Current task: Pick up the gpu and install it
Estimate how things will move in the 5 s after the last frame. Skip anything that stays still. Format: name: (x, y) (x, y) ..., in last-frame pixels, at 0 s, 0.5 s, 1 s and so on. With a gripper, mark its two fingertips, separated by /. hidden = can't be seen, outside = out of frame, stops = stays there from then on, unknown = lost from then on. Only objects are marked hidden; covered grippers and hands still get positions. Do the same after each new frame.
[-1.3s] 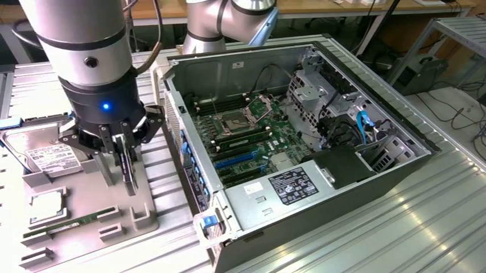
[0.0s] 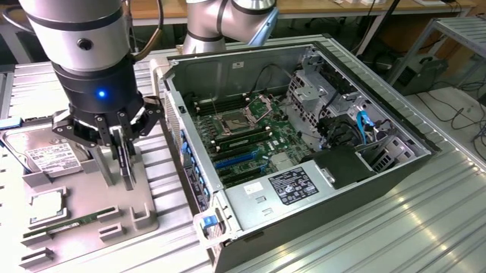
graphics card: (122, 158) (121, 154) (120, 151) (119, 148) (118, 144) (117, 139) (115, 133) (113, 127) (111, 120) (109, 114) (108, 110)
gripper: (131, 152)/(119, 155) (130, 149)/(118, 151) (129, 146)/(117, 148) (128, 142)/(115, 145) (126, 138)/(114, 141) (125, 133)/(112, 136) (123, 127)/(110, 130) (122, 123)/(108, 125) (120, 117)/(106, 119) (118, 110)/(103, 112) (117, 107)/(102, 110)

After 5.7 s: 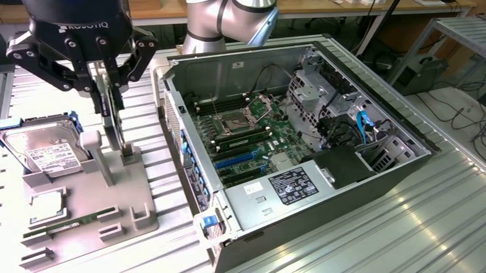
graphics card: (109, 109) (112, 108) (115, 108) (117, 107) (119, 107) (120, 106) (123, 106) (125, 105) (127, 105) (129, 104) (131, 104)
gripper: (118, 107)/(104, 109) (121, 106)/(107, 109) (124, 106)/(110, 108) (126, 105)/(112, 108) (128, 105)/(113, 107) (129, 105)/(115, 107) (131, 104)/(117, 107) (133, 104)/(119, 107) (134, 104)/(120, 106) (136, 103)/(122, 106) (139, 103)/(125, 105)

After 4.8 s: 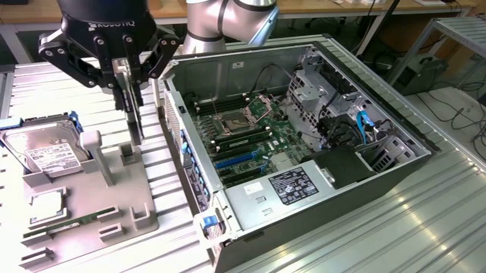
graphics card: (130, 104) (133, 103) (136, 103) (140, 102) (144, 102) (147, 101) (150, 101) (153, 101) (156, 100) (158, 100) (161, 99)
gripper: (138, 103)/(124, 106) (140, 103)/(126, 105) (143, 102)/(129, 105) (147, 102)/(133, 104) (150, 101)/(136, 103) (153, 101)/(139, 103) (155, 100)/(142, 102) (158, 100)/(144, 102) (160, 99)/(147, 101) (163, 99)/(150, 101) (165, 98)/(152, 101)

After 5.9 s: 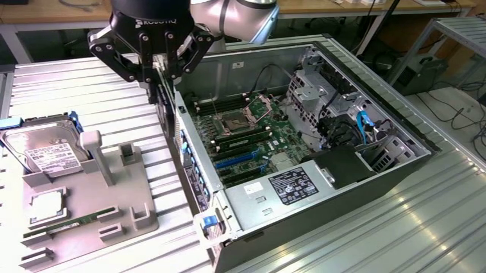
graphics card: (166, 99) (168, 98) (170, 98) (173, 97) (175, 97) (179, 97) (182, 96) (184, 96) (186, 96) (189, 96) (191, 96)
gripper: (169, 98)/(156, 100) (171, 97)/(158, 99) (173, 97)/(160, 99) (175, 96)/(162, 99) (177, 96)/(164, 98) (180, 96)/(168, 98) (184, 95)/(172, 97) (186, 95)/(174, 97) (188, 95)/(176, 97) (190, 94)/(178, 97) (192, 94)/(180, 96)

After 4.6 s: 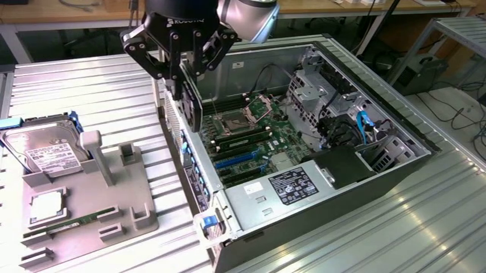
graphics card: (189, 96) (191, 95) (193, 95) (195, 95) (197, 95) (199, 94) (202, 94) (204, 94) (207, 93) (210, 93) (212, 93)
gripper: (191, 94)/(179, 96) (192, 94)/(180, 96) (194, 93)/(182, 96) (196, 93)/(184, 96) (197, 93)/(186, 95) (199, 92)/(188, 95) (202, 92)/(191, 94) (204, 92)/(193, 94) (206, 91)/(195, 94) (209, 91)/(198, 93) (211, 90)/(200, 93)

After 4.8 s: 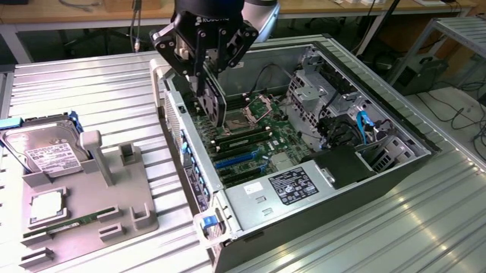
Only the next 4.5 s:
graphics card: (211, 93) (214, 93) (217, 92) (220, 92) (223, 91) (226, 91) (228, 91) (230, 90) (232, 90) (235, 89)
gripper: (210, 90)/(199, 93) (213, 90)/(202, 92) (215, 90)/(204, 92) (218, 89)/(207, 92) (221, 88)/(211, 91) (223, 88)/(213, 91) (225, 88)/(215, 90) (227, 87)/(217, 90) stops

